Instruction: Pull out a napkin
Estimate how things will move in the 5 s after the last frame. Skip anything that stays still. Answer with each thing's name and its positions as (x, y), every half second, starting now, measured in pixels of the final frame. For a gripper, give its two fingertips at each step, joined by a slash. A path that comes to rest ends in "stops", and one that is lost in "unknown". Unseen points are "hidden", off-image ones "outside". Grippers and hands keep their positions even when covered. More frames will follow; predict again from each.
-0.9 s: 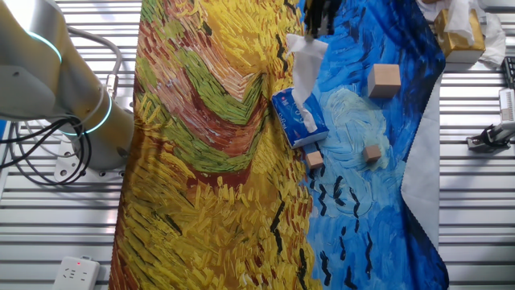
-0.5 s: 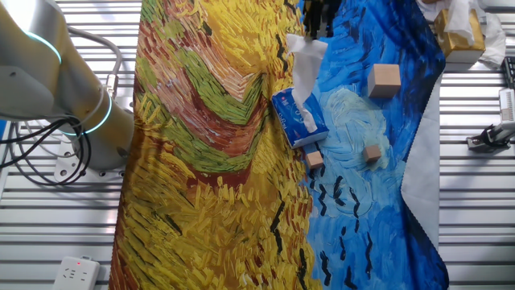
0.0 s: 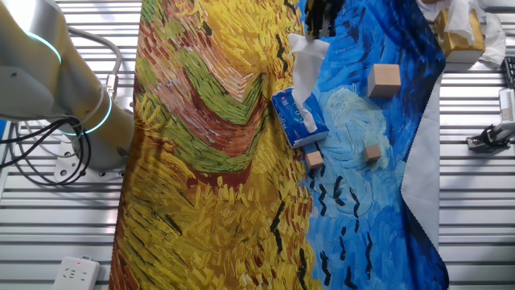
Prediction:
white napkin: (307, 65) (306, 65) (307, 56) (312, 43) (323, 34) (339, 31) (352, 29) (361, 30) (361, 30) (362, 31) (359, 39)
gripper: (309, 39)/(309, 39) (308, 38)/(308, 38) (311, 28)/(311, 28) (316, 17)/(316, 17) (331, 9)/(331, 9) (344, 7)/(344, 7) (358, 7)/(358, 7) (367, 6)/(367, 6) stops

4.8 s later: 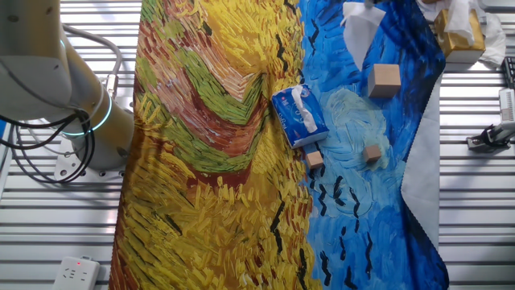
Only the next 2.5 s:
white napkin: (362, 31) (355, 51) (364, 58) stops

